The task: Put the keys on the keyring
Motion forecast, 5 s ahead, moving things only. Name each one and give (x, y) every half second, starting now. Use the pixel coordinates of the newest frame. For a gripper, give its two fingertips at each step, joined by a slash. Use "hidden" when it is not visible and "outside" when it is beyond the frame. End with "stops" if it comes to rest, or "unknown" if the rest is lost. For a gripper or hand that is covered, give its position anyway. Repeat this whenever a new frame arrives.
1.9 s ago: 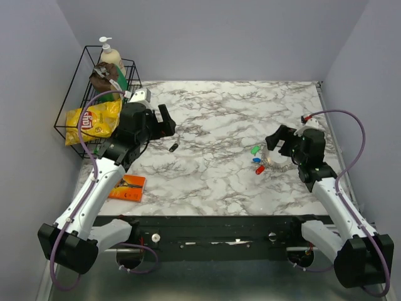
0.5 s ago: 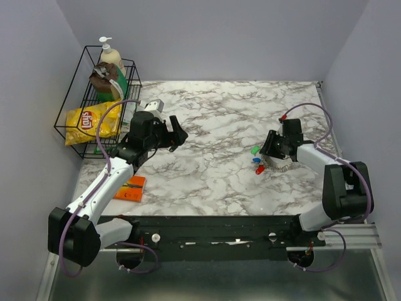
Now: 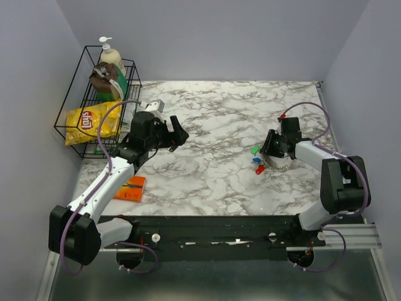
large metal keyring disc: (278, 157) (278, 157) (277, 157) (273, 156) (272, 157) (271, 157) (271, 157) (270, 157) (263, 157) (252, 156) (243, 157)
green-tagged key: (255, 150) (254, 150) (252, 149) (250, 150) hidden hidden (246, 150) (246, 151) (239, 152) (227, 153) (217, 153)
blue-tagged key: (256, 161) (256, 161) (254, 161) (251, 161) (249, 163) (248, 163) (248, 163) (248, 164) (240, 162) (231, 161) (224, 163)
red-tagged key: (260, 169) (259, 169) (258, 170) (257, 171) (255, 172) (254, 172) (254, 172) (254, 172) (248, 172) (242, 172) (240, 171)
robot's left gripper: (171, 136)/(188, 135) (171, 137)/(188, 135) (171, 137)/(188, 135) (171, 136)/(188, 135) (168, 137)/(185, 136) (168, 138)/(185, 137) (168, 139)/(185, 138) (168, 139)/(185, 139) (167, 141)/(185, 140) stops
robot's right gripper: (261, 151)/(266, 153) (262, 153)/(265, 153) (263, 152)/(263, 152) (257, 153)/(257, 153) (241, 155)/(241, 155) (243, 150)/(250, 150) (249, 153)/(256, 154) (252, 157)/(253, 157) (248, 157)/(248, 157) (232, 157)/(232, 157) (227, 159)/(228, 159)

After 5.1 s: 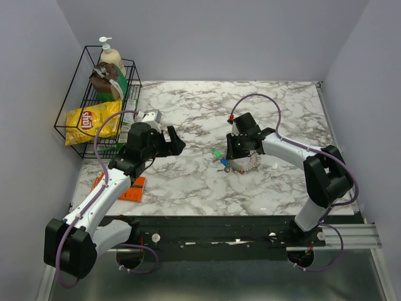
robot's right gripper: (226, 159)/(229, 158) (224, 156)/(233, 155) (226, 154)/(235, 153) (230, 159)/(239, 158) (231, 160)/(240, 159) stops

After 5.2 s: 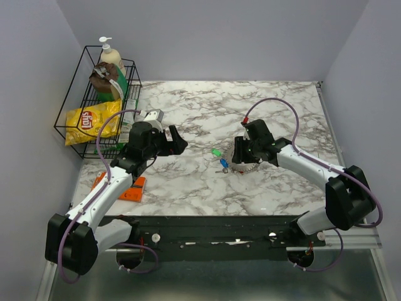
large metal keyring disc: (244, 158) (244, 158) (244, 158) (244, 158) (244, 158) (243, 157) (242, 156) (241, 156) (238, 157) stops
robot's left gripper: (170, 143)/(187, 143) (181, 151)/(197, 151) (195, 158)/(210, 159) (195, 160)/(211, 161) (194, 161)/(210, 162) (194, 161)/(209, 162) (194, 161)/(209, 162) (194, 155)/(210, 157) (193, 153)/(208, 156) (205, 165)/(220, 167) (214, 164)/(228, 167)
robot's right gripper: (233, 160)/(242, 160) (232, 161)/(241, 160) (231, 164)/(240, 163) (227, 168)/(234, 167) (229, 168)/(232, 167) (233, 167)/(233, 167) (233, 166)/(233, 166) (232, 166)/(232, 166) (226, 164)/(233, 162) (235, 164)/(245, 164) (239, 161)/(249, 162)

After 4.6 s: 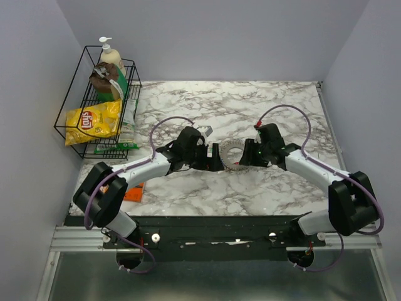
robot's left gripper: (209, 166)/(223, 168) (213, 164)/(228, 167) (210, 161)/(226, 164) (207, 160)/(223, 164) (204, 160)/(220, 165) (202, 161)/(219, 166) (204, 163)/(220, 168) (213, 161)/(226, 165) (214, 161)/(225, 164) (217, 164)/(225, 165) (221, 163)/(226, 164)

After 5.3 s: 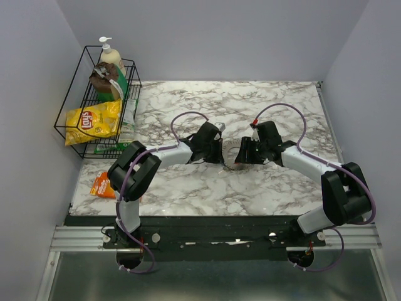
large metal keyring disc: (235, 155) (232, 155) (227, 156) stops
red-tagged key: (237, 164) (235, 162) (228, 164) stops
robot's left gripper: (224, 161)/(224, 161) (219, 160)/(219, 160) (207, 164)/(215, 166) (205, 161)/(211, 162) (205, 159)/(211, 160) (202, 157)/(208, 158) stops
robot's right gripper: (236, 161)/(245, 161) (236, 161)/(245, 161) (235, 161)/(245, 162) (235, 161)/(245, 162) (235, 161)/(244, 161) (237, 154)/(246, 155) (240, 153)/(248, 154) (245, 154)/(249, 155) stops

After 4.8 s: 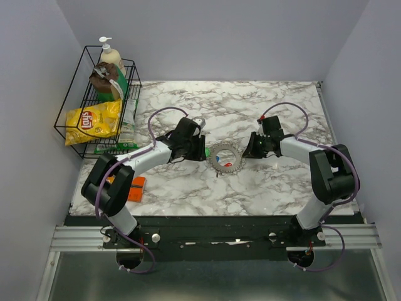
robot's left gripper: (200, 157)/(206, 158) (199, 157)/(205, 158) (202, 154)/(208, 156) (214, 138)/(220, 139) (216, 136)/(222, 138) (206, 134)/(217, 138) (193, 130)/(210, 137) (191, 132)/(208, 139) (189, 131)/(206, 138) (186, 131)/(203, 138) (184, 131)/(202, 138)
robot's right gripper: (244, 155)/(246, 156) (243, 155)/(244, 156) (243, 150)/(246, 151) (241, 140)/(246, 141) (239, 138)/(246, 139) (257, 134)/(276, 134) (271, 150)/(293, 149) (271, 146)/(292, 144) (276, 137)/(297, 139) stops

